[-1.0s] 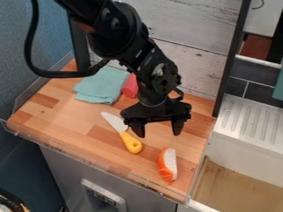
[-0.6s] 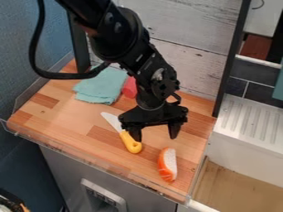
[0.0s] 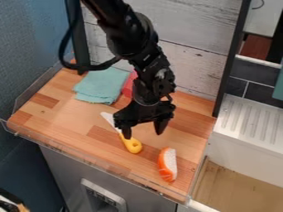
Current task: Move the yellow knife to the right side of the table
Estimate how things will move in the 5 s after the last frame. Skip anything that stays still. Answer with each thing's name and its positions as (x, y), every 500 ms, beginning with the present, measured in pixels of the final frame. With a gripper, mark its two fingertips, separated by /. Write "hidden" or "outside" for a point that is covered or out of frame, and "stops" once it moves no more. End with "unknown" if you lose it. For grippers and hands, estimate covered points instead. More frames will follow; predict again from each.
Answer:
yellow-handled toy knife: (123, 134) (123, 133) (123, 132) (124, 128) (131, 105) (167, 94) (182, 107) (187, 119) (187, 124) stops
black robot gripper: (128, 139)/(159, 134) (121, 146)/(148, 142) (123, 149)/(143, 145) (124, 146)/(142, 143) (130, 126)/(149, 123) (161, 113)/(182, 114) (172, 125)/(191, 128) (175, 137)/(194, 141) (174, 140)/(196, 146) (168, 135)/(198, 142) (163, 123)/(194, 130)

